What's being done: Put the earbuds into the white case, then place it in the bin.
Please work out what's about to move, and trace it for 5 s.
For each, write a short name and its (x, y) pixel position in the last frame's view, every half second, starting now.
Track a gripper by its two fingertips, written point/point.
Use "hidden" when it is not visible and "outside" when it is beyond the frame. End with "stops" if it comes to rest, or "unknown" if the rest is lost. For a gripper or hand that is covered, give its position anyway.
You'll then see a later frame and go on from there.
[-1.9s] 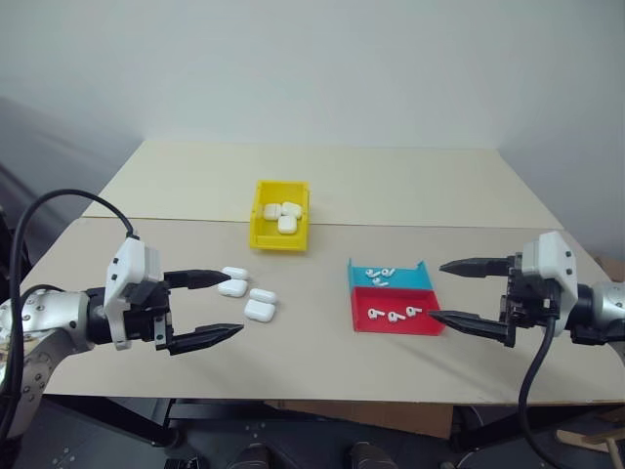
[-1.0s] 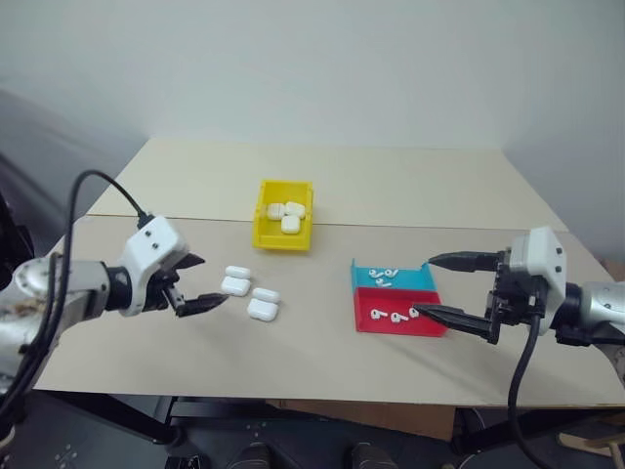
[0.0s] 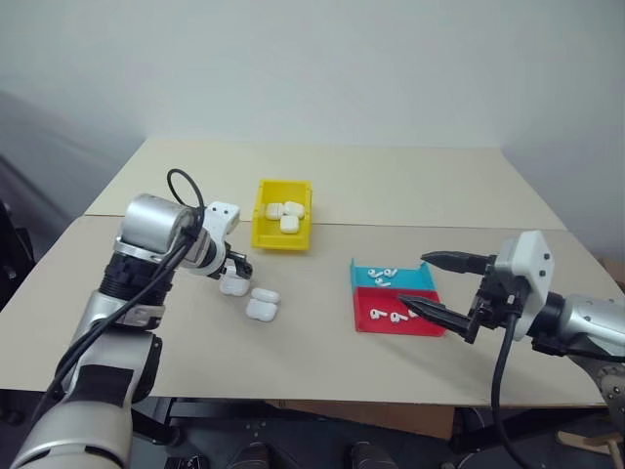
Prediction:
white earbud case: (235, 281) (235, 281) (232, 282) (231, 283) (238, 263) (249, 230) (272, 214) (288, 244) (296, 258) (301, 256) (309, 250)
white earbud: (378, 314) (378, 314) (378, 314) (378, 314) (379, 314) (381, 314) (381, 314) (379, 314) (378, 314) (380, 284) (389, 208)
left gripper: (210, 258)/(250, 272) (209, 266)/(250, 272) (208, 274)/(249, 278) (214, 283)/(248, 286) (226, 264)/(256, 272) (244, 230)/(270, 246) (271, 214)/(295, 238) (285, 238)/(308, 273) (293, 249)/(316, 289) (298, 248)/(321, 288) (306, 243)/(328, 282)
right gripper: (420, 257)/(397, 297) (420, 255)/(397, 295) (420, 253)/(398, 293) (418, 255)/(396, 295) (413, 257)/(394, 298) (407, 260)/(392, 302) (394, 263)/(385, 307) (383, 289)/(379, 316) (377, 303)/(376, 320) (379, 278)/(377, 288) (386, 205)/(382, 212)

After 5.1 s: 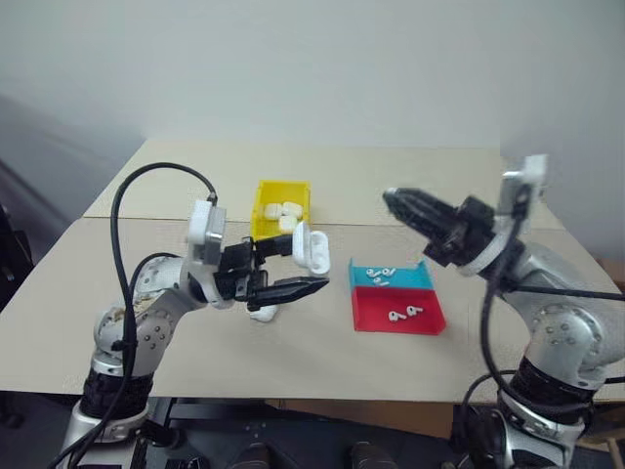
white earbud case: (311, 249) (319, 245) (327, 242) (329, 239) (326, 234) (317, 230) (311, 236) (306, 240) (299, 242) stops
white earbud: (391, 193) (368, 203) (346, 213) (334, 219) (333, 221) (324, 221) (317, 226) (311, 231) (305, 233) stops
left gripper: (308, 242)/(330, 280) (316, 239)/(337, 277) (324, 237)/(345, 273) (326, 235)/(347, 271) (323, 231)/(344, 265) (313, 227)/(336, 259) (307, 232)/(331, 264) (302, 235)/(327, 269) (295, 237)/(321, 271) stops
right gripper: (388, 191)/(383, 196) (367, 199)/(360, 206) (346, 207)/(337, 216) (338, 212)/(325, 226) (345, 211)/(328, 237) (373, 206)/(353, 240) (383, 237)/(374, 261) (388, 261)/(387, 278) (386, 267)/(392, 281) (385, 268)/(393, 281) (373, 271)/(390, 278)

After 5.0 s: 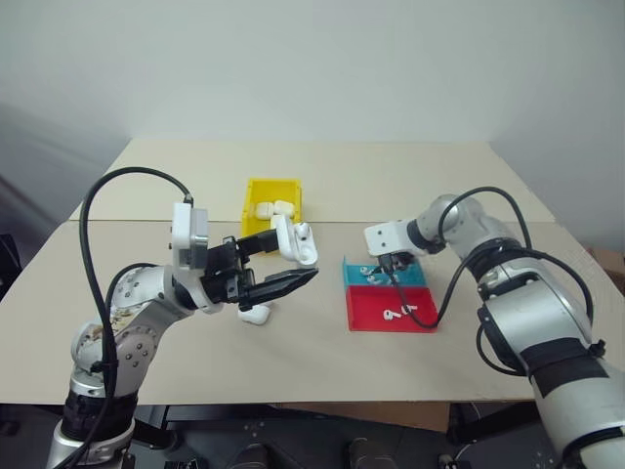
white earbud: (367, 271) (367, 271) (367, 271) (369, 274) hidden hidden (376, 283) hidden hidden (381, 280) hidden
right gripper: (373, 271)/(390, 278) (368, 272)/(383, 279) (367, 274)/(380, 282) (371, 279)/(389, 286) (374, 280)/(394, 286) (373, 264)/(386, 275) (367, 253)/(372, 276) (368, 265)/(371, 285) (371, 259)/(372, 277) (374, 246)/(374, 266) (377, 260)/(375, 277)

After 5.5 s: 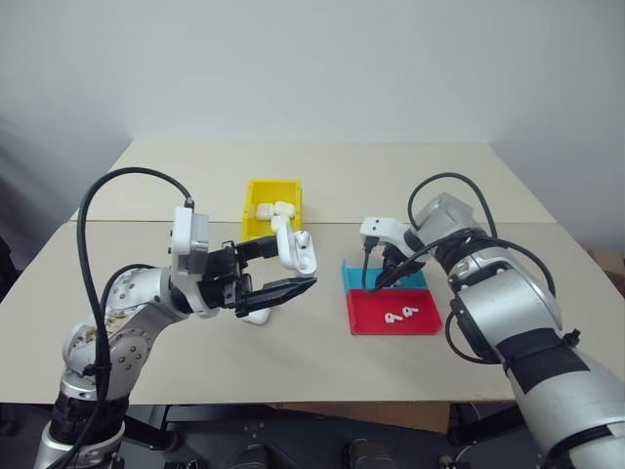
white earbud case: (296, 250) (297, 251) (298, 251) (299, 251) (300, 252) (302, 250) (304, 248) (311, 237) (319, 231) (327, 224) (332, 220)
white earbud: (303, 239) (304, 240) (304, 240) (305, 241) (307, 241) (309, 240) (311, 238) (317, 229) (326, 222) (334, 216) (339, 212)
white earbud: hidden hidden (388, 287) (388, 287) (388, 287) (389, 263) (391, 239) (389, 205) (371, 207) (354, 208) (341, 205)
white earbud: (396, 283) hidden hidden hidden hidden hidden hidden (412, 292) stops
red and blue tray: (390, 300) (392, 303) (395, 307) stops
left gripper: (293, 244)/(317, 279) (294, 244)/(318, 280) (295, 244)/(319, 280) (296, 245)/(320, 281) (297, 246)/(320, 281) (299, 244)/(322, 280) (301, 243)/(324, 278) (308, 234)/(329, 268) (316, 228)/(337, 260) (325, 223)/(344, 253) (330, 220)/(348, 248)
right gripper: (380, 274)/(376, 288) (388, 276)/(384, 290) (397, 278)/(394, 293) (395, 280)/(391, 292) (388, 282)/(385, 291) (388, 256)/(385, 263) (388, 230)/(385, 235) (388, 195)/(385, 200) (372, 196)/(368, 202) (357, 197)/(351, 203) (345, 192)/(338, 200)

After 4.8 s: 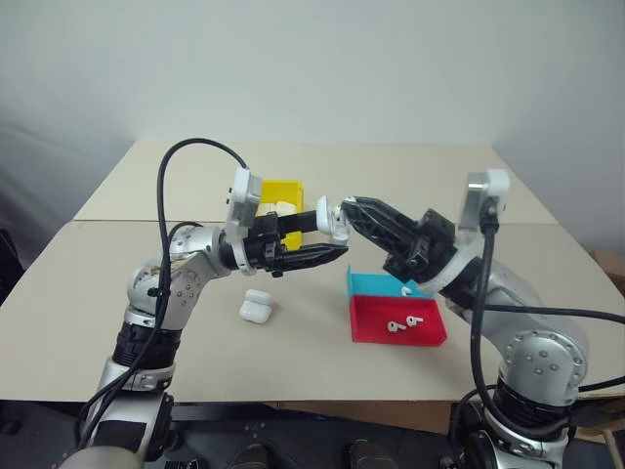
white earbud case: (332, 220) (332, 220) (332, 221) (332, 223) (333, 224) (330, 219) (333, 225) (349, 240) (356, 247) (340, 234) (308, 220)
white earbud: (339, 212) (338, 213) (338, 213) (339, 215) (340, 216) (337, 211) (340, 218) (355, 234) hidden hidden hidden
white earbud: (344, 209) (341, 212) (339, 220) (338, 226) (339, 227) (338, 226) (342, 234) (357, 248) hidden hidden hidden
left gripper: (330, 220)/(349, 248) (330, 220)/(348, 249) (330, 221)/(348, 249) (330, 223)/(349, 251) (331, 224)/(350, 252) (328, 219)/(348, 248) (331, 223)/(350, 253) (346, 236)/(365, 264) (352, 241)/(370, 268) (333, 227)/(353, 248) (298, 213)/(322, 220)
right gripper: (348, 197)/(341, 204) (345, 198)/(337, 206) (343, 205)/(334, 214) (342, 212)/(333, 222) (344, 213)/(335, 225) (345, 213)/(329, 238) (361, 203)/(347, 228) (345, 215)/(339, 226) (342, 235)/(339, 240) (362, 219)/(360, 224) (370, 206)/(368, 210)

